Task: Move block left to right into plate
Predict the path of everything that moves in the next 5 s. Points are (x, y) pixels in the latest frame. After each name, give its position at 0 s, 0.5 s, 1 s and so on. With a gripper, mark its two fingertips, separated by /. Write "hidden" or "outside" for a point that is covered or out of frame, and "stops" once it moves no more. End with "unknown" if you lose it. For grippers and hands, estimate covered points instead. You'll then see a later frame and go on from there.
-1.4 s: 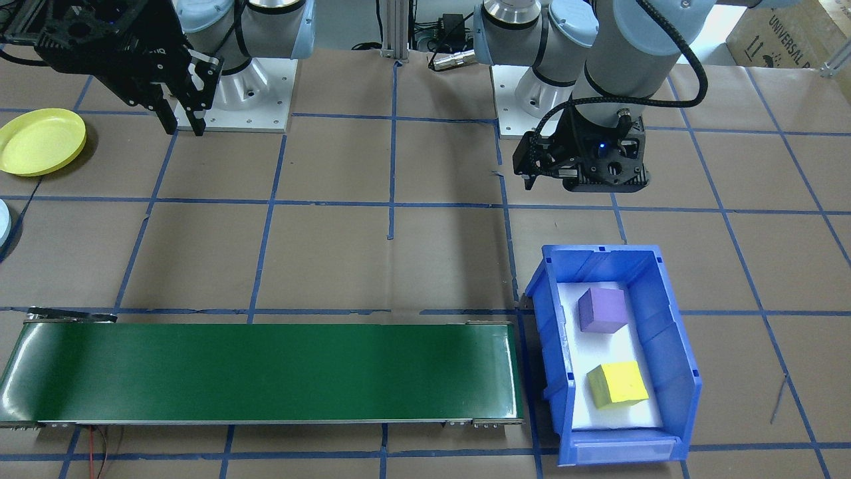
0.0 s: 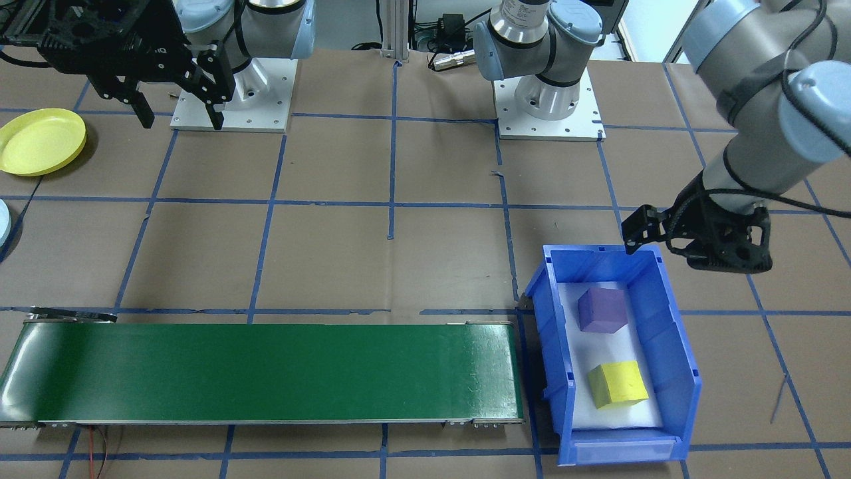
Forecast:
purple cube: (602, 310) (602, 310) (602, 310) (603, 310) (610, 306) (595, 311) (549, 325) (505, 340) (476, 365) (456, 366) (436, 366)
right gripper: (630, 251)/(675, 253) (614, 269)/(657, 275) (599, 286)/(638, 297) (586, 300)/(623, 314) (592, 294)/(630, 306) (576, 297)/(615, 305) (529, 311)/(570, 317) (485, 326)/(528, 330) (456, 350)/(499, 354) (506, 355)/(551, 356) (556, 359)/(604, 358)

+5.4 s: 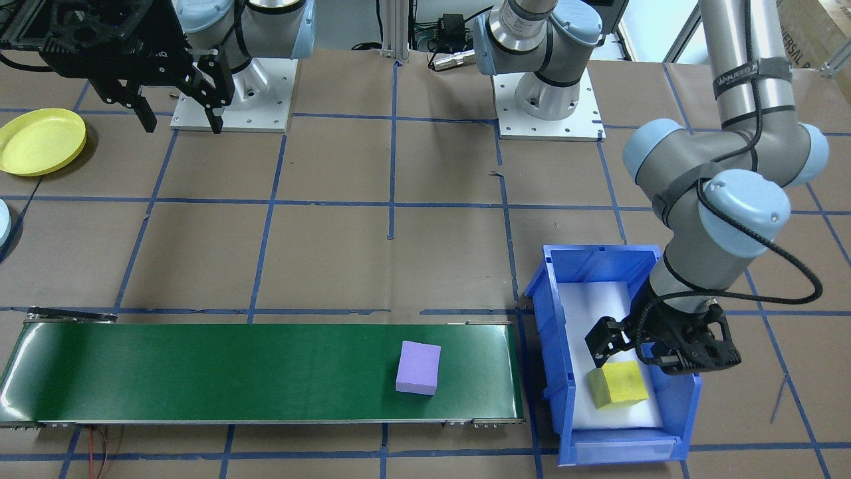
purple cube: (419, 367) (398, 367) (376, 368) (355, 368) (333, 369) (311, 369) (290, 369) (267, 369) (245, 369) (222, 369) (201, 369)
yellow cube: (617, 385) (617, 385) (625, 365) (635, 341) (620, 329) (543, 346) (467, 362) (449, 364) (432, 367) (411, 367) (390, 367)
left gripper: (150, 130)/(218, 132) (144, 128)/(223, 128) (141, 180)/(155, 186) (137, 242)/(76, 255) (134, 292)/(27, 308) (133, 315)/(58, 323) (132, 337)/(88, 338) (132, 338)/(87, 343) (132, 339)/(87, 348) (134, 343)/(89, 354) (138, 349)/(93, 361)
right gripper: (598, 363)/(649, 359) (600, 381)/(647, 384) (608, 362)/(656, 360) (618, 337)/(666, 329) (603, 324)/(651, 311) (525, 338)/(570, 330) (448, 353)/(489, 349) (498, 303)/(546, 294) (548, 252)/(603, 239) (577, 226)/(634, 212) (597, 209)/(654, 197)

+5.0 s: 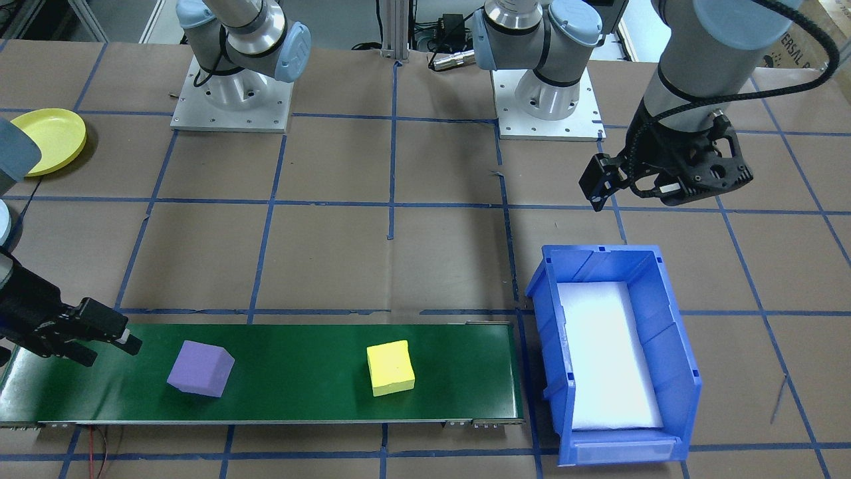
purple cube: (201, 369) (178, 369) (154, 369) (130, 370) (105, 371) (65, 356) (24, 331) hidden hidden hidden hidden
yellow cube: (390, 367) (367, 367) (345, 367) (323, 367) (300, 367) (278, 368) (256, 369) (233, 369) (211, 369) (189, 368) (168, 367)
left gripper: (138, 349)/(93, 361) (138, 349)/(94, 362) (140, 351)/(98, 364) (134, 356)/(92, 366) (117, 364)/(74, 365) (81, 353)/(41, 349) (36, 327)/(3, 322) outside outside outside outside
right gripper: (597, 209)/(654, 197) (609, 211)/(666, 199) (611, 213)/(669, 201) stops

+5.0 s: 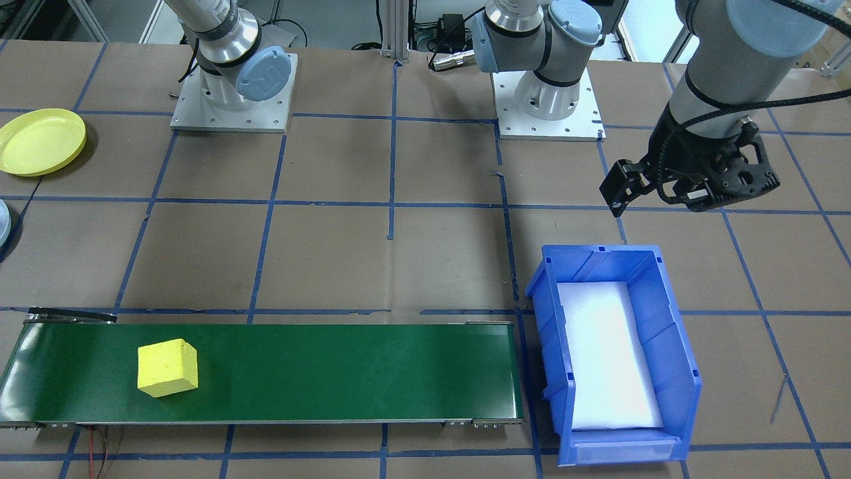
yellow cube: (168, 367) (144, 367) (122, 368) (99, 368) (68, 365) (40, 304) (15, 219) (6, 163) (22, 148) (41, 141) (41, 141)
left gripper: outside (85, 317)/(33, 327) (107, 333)/(52, 345) (125, 349)/(66, 361) (93, 352)/(34, 352) outside outside outside (30, 144)/(0, 148) (33, 146)/(0, 150) (33, 172)/(0, 174)

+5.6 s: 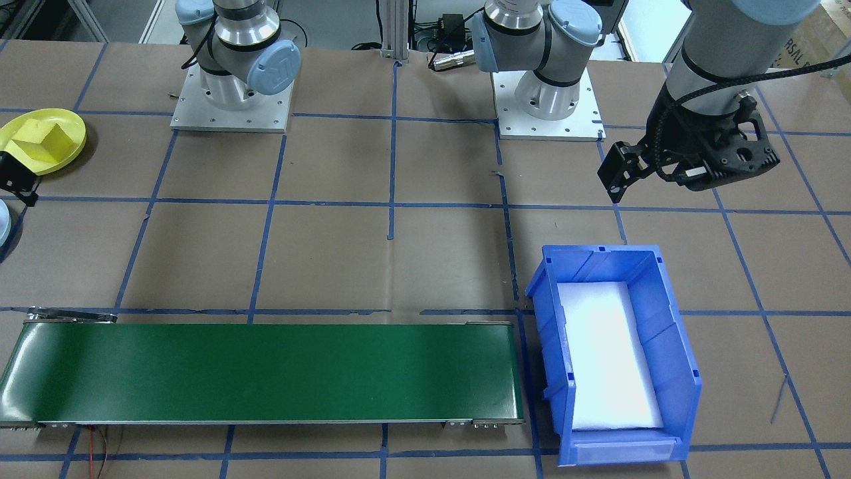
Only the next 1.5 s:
left gripper: (33, 201)/(0, 202) (108, 178)/(42, 174) (138, 158)/(122, 153) (160, 140)/(209, 132)

